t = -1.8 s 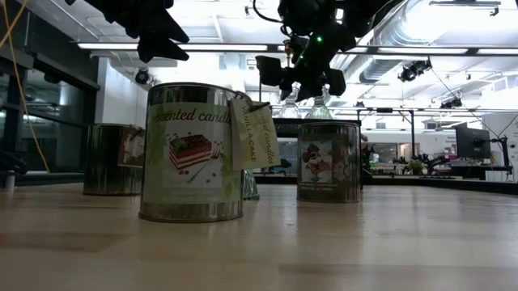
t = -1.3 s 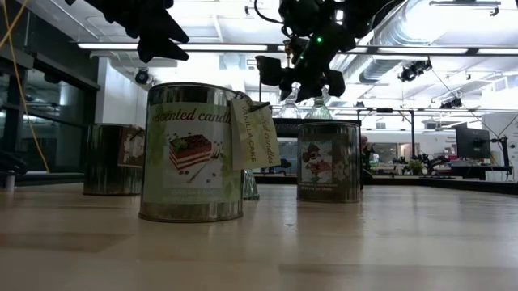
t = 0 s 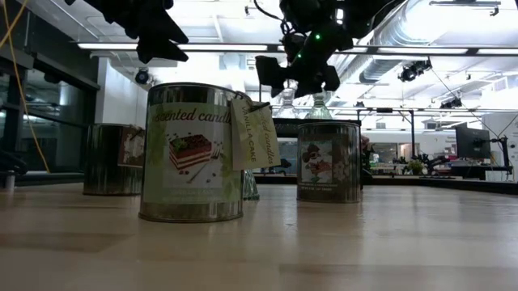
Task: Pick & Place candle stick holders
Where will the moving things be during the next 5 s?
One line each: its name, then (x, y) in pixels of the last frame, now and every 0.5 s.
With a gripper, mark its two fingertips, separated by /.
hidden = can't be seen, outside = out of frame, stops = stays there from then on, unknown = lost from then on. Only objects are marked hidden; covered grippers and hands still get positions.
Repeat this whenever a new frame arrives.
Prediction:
candle tin with dessert picture on brown label: (329, 162) (329, 162) (329, 162) (329, 162) (329, 162) (329, 162) (325, 162) (317, 162) stops
robot's right gripper: (274, 95)/(293, 96) (277, 90)/(296, 88) (280, 67)/(299, 66) (297, 40)/(314, 46) (326, 79)/(334, 90) (338, 131)/(345, 136) (340, 146)/(347, 149) (338, 157)/(345, 159) stops

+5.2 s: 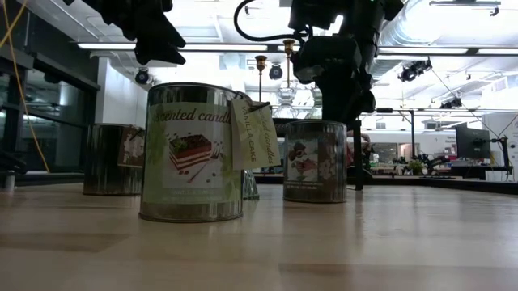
candle tin with dessert picture on brown label: (315, 162) (321, 162) (324, 162) (332, 162) (350, 162) (336, 113) (316, 93) (308, 91) (306, 93) stops
robot's right gripper: (340, 158)/(343, 159) (339, 157)/(339, 157) (339, 157)/(339, 157) (343, 148)/(343, 148) (352, 136)/(352, 136) (335, 91)/(335, 91) (314, 62)/(314, 62) (311, 72)/(311, 72) (308, 74)/(308, 74) (311, 80)/(311, 80) (311, 81)/(311, 81)

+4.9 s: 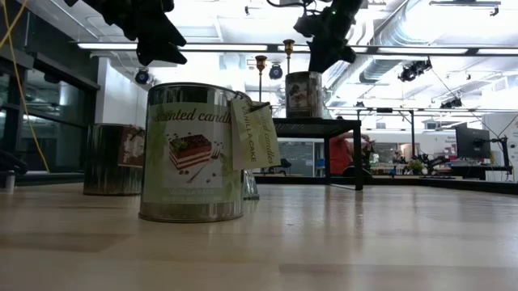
robot's right gripper: (310, 80)/(311, 80) (312, 81)/(312, 81) (315, 83)/(315, 83) (314, 83)/(315, 83) (312, 82)/(315, 83) (312, 77)/(316, 79) (315, 67)/(319, 69) (338, 45)/(342, 48) (370, 83)/(373, 83) (391, 100)/(394, 100) (393, 103)/(396, 103)

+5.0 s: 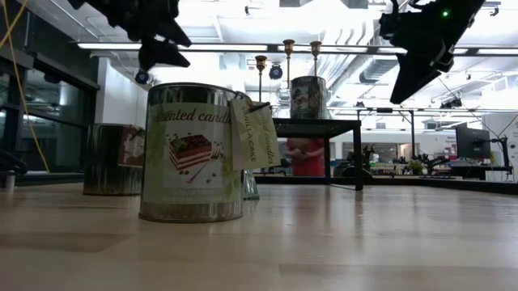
clear glass candlestick holder: (241, 167) (241, 167) (241, 167) (241, 167) (243, 167) (244, 167) (244, 167) (244, 167) (245, 166) (245, 165) (247, 156)
robot's left gripper: (189, 64)/(190, 44) (195, 119)/(184, 110) (214, 146)/(200, 138) (230, 151)/(212, 143) (246, 140)/(230, 137) (247, 138)/(230, 135) (249, 135)/(232, 130) (248, 135)/(234, 131) (247, 136)/(236, 132) (247, 136)/(238, 132) (251, 126)/(242, 120)

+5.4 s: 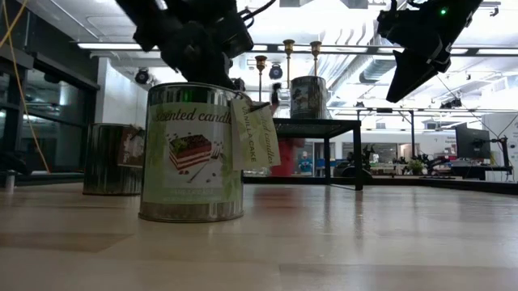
clear glass candlestick holder: (250, 141) (252, 90) (252, 86) (253, 90) (254, 100) (255, 109) (254, 109) (252, 109) (256, 109) stops
robot's left gripper: (254, 116)/(248, 108) (257, 74)/(254, 67) (260, 54)/(260, 52) (251, 73)/(253, 70) (252, 81)/(256, 78) (254, 92)/(258, 90) (252, 93)/(258, 91) (250, 96)/(256, 93) (254, 99)/(261, 96) (253, 102)/(261, 98) (249, 94)/(259, 89)

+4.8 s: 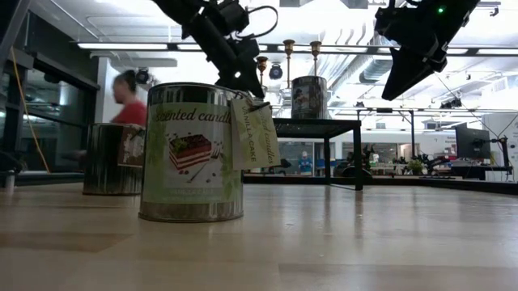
metal candle tin with brown tag: (115, 159) (115, 159) (115, 159) (115, 159) (115, 159) (115, 159) (116, 159) (117, 159) (120, 159) (131, 160) (139, 160)
robot's left gripper: (252, 101)/(261, 96) (241, 86)/(251, 81) (238, 86)/(247, 81) (223, 71)/(230, 63) (173, 97)/(179, 92) (128, 122)/(138, 123) (113, 135)/(123, 138) (118, 137)/(124, 138) (121, 140)/(124, 140) (124, 154)/(127, 154) (127, 153)/(128, 153)

